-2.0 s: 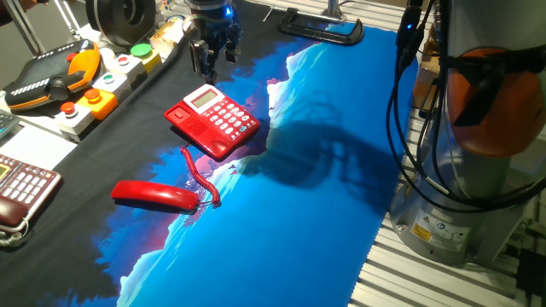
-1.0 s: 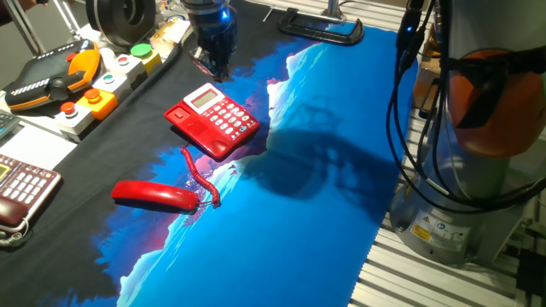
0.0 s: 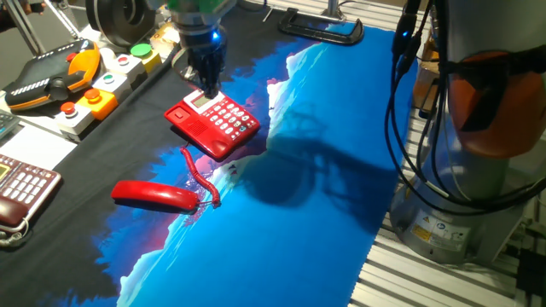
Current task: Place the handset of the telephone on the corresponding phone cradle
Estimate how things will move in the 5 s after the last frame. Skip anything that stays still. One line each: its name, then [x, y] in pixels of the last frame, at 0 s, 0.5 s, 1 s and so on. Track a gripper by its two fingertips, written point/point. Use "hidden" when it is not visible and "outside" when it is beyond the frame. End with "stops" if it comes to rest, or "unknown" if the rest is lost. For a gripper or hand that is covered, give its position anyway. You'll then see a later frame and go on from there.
gripper: [212, 94]/[212, 94] [206, 109]/[207, 109] [199, 121]/[199, 121] [199, 131]/[199, 131] [199, 132]/[199, 132] [199, 132]/[199, 132] [198, 132]/[198, 132] [198, 132]/[198, 132] [187, 139]/[187, 139] [177, 149]/[181, 144] [169, 159]/[182, 144]

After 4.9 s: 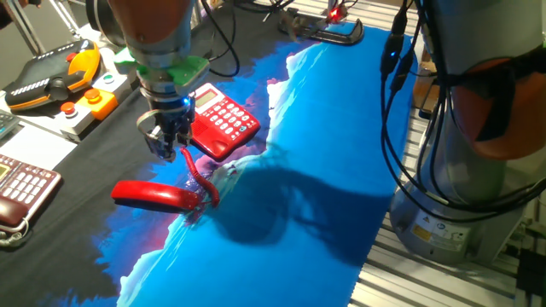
gripper: [170, 157]/[182, 143] [166, 167]/[180, 151] [162, 178]/[177, 162] [156, 184]/[171, 163] [151, 192]/[168, 168] [150, 201]/[166, 177] [149, 202]/[166, 178] [149, 205]/[166, 180] [149, 205]/[166, 180] [152, 203]/[164, 184] [152, 200]/[163, 184]

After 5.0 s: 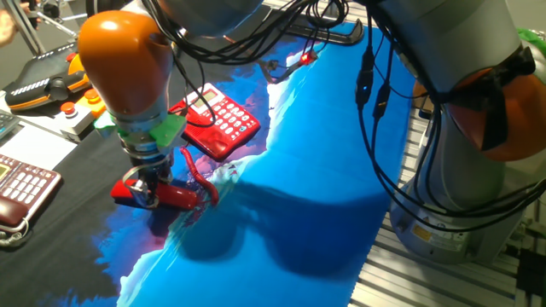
red telephone handset: [155, 194] [154, 186] [154, 170] [162, 156] [170, 142] [178, 134] [186, 129] [191, 125] [194, 127] stops
gripper: [152, 200]/[163, 184] [151, 193]/[162, 177] [150, 177]/[165, 162] [154, 160]/[169, 147] [162, 145]/[178, 133] [172, 134]/[188, 123] [181, 130]/[197, 120] [183, 131]/[200, 121] [186, 133]/[202, 123] stops

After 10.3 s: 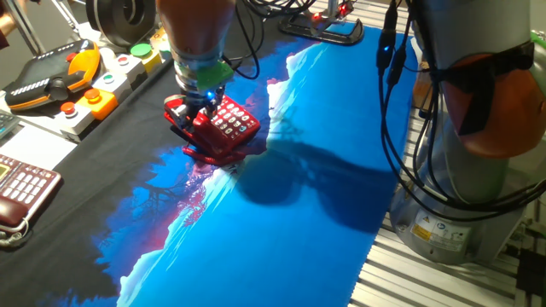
gripper: [191, 128]/[206, 118] [191, 129]/[206, 119] [191, 129]/[206, 119] [191, 130]/[206, 120] [190, 130]/[208, 119] [190, 130]/[209, 118] [191, 128]/[210, 116] [191, 122]/[209, 111] [198, 114]/[207, 108] [203, 110]/[203, 110] [202, 110]/[202, 110]

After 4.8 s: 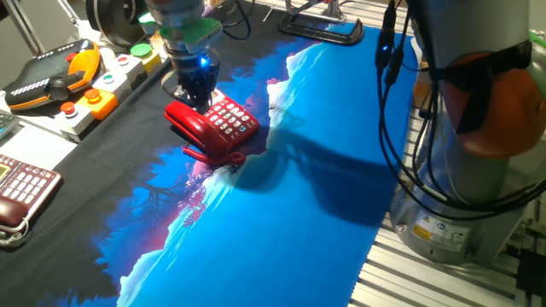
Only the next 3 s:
gripper: [203, 110]/[203, 110] [202, 111]/[202, 111] [202, 111]/[202, 111] [203, 111]/[203, 111] [204, 98]/[204, 98] [207, 81]/[207, 81] [210, 77]/[210, 77]

